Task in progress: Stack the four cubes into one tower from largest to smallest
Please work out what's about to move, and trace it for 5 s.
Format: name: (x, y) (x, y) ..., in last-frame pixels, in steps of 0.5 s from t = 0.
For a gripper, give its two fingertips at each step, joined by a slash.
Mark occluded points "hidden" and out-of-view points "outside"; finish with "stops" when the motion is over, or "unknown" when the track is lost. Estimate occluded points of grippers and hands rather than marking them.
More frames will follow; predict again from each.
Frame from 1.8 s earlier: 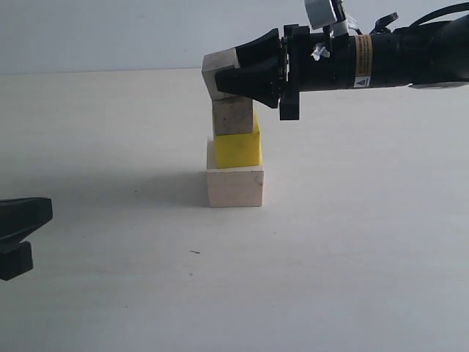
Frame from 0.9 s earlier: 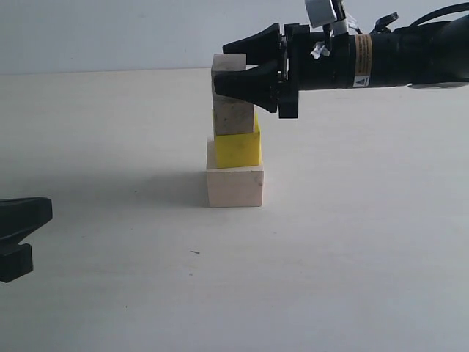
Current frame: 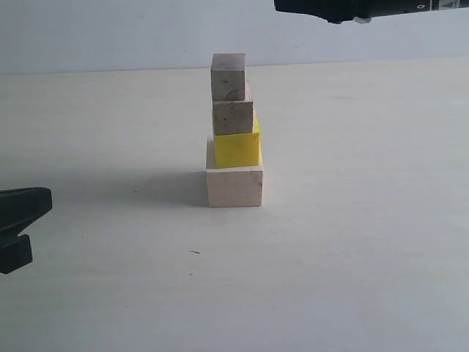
robot's left gripper: (49, 201)/(50, 201) (48, 184)/(48, 184) outside outside outside outside outside outside outside outside outside

